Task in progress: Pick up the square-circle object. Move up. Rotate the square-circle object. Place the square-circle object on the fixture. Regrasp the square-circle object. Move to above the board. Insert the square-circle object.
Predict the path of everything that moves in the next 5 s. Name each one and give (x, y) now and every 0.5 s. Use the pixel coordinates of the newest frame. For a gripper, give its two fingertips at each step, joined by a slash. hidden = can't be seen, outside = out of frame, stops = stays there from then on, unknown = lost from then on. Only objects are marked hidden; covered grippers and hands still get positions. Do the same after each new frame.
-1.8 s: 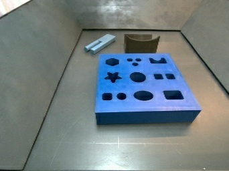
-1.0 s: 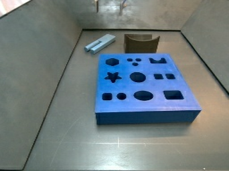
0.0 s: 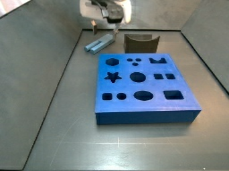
light blue square-circle peg: (101, 44) (101, 44) (101, 44) (101, 43) (99, 44) (99, 35) (99, 26) (100, 23) stops
gripper: (114, 40)/(97, 36) (112, 48)/(96, 43) (107, 46)/(100, 44) (106, 45)/(99, 43) (105, 46)/(98, 44) (105, 38)/(98, 36) (107, 26)/(99, 24) (106, 25)/(99, 23) (104, 26)/(101, 23) (103, 26)/(102, 23) (101, 26)/(104, 23)

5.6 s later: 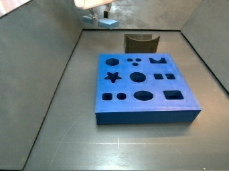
light blue square-circle peg: (101, 22) (102, 23) (102, 24) (101, 27) (101, 33) (101, 41) stops
gripper: (99, 26)/(105, 23) (98, 25)/(106, 23) (98, 25)/(107, 24) (98, 25)/(107, 24) (98, 34)/(106, 34) (98, 43)/(107, 43) (94, 39)/(112, 39) (93, 27)/(113, 26) (92, 23)/(112, 21) (93, 26)/(111, 22) (96, 27)/(108, 21)

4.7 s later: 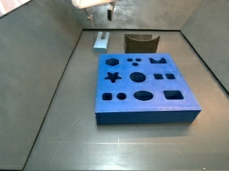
gripper: (94, 26)/(110, 21) (97, 27)/(107, 21) (100, 27)/(104, 20) (104, 27)/(101, 21) (107, 27)/(98, 21) (110, 26)/(95, 22) (112, 25)/(93, 23) (112, 24)/(92, 24) (112, 30)/(92, 29) (112, 39)/(93, 39) (108, 45)/(97, 44)

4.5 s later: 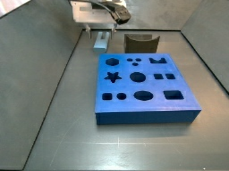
light blue square-circle peg: (102, 42) (101, 39) (101, 36) (100, 25) (100, 14) (98, 1) (104, 2) (115, 3) (125, 4) (134, 3) (142, 1)
gripper: (112, 39)/(93, 39) (108, 45)/(97, 44) (107, 38)/(98, 38) (107, 29)/(98, 29) (107, 16)/(98, 16) (107, 2)/(96, 2) (113, 2)/(102, 3) (124, 4)/(112, 4) (133, 5)/(121, 5) (141, 5)/(130, 5) (150, 4)/(139, 5)

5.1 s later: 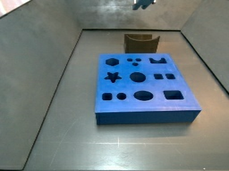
light blue square-circle peg: (144, 1) (144, 10) (143, 26) (143, 35) (142, 37) stops
gripper: (152, 4)/(140, 5) (150, 11)/(139, 11) (148, 31)/(138, 31) (148, 39)/(138, 38) (154, 38)/(133, 37) (158, 21)/(135, 20) (155, 12)/(131, 11) (143, 12)/(119, 11) (128, 24)/(104, 22) (123, 39)/(101, 33) (121, 41)/(104, 30)

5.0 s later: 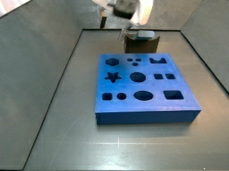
light blue square-circle peg: (142, 38) (142, 38) (142, 38) (142, 38) (142, 38) (142, 38) hidden hidden hidden (140, 33) (138, 27)
gripper: (121, 41)/(104, 30) (119, 42)/(108, 26) (117, 41)/(112, 21) (113, 41)/(114, 18) (111, 41)/(114, 18) (112, 41)/(113, 18) (124, 41)/(123, 17) (133, 41)/(133, 18) (139, 41)/(140, 18) (142, 35)/(143, 24) (137, 22)/(138, 11)

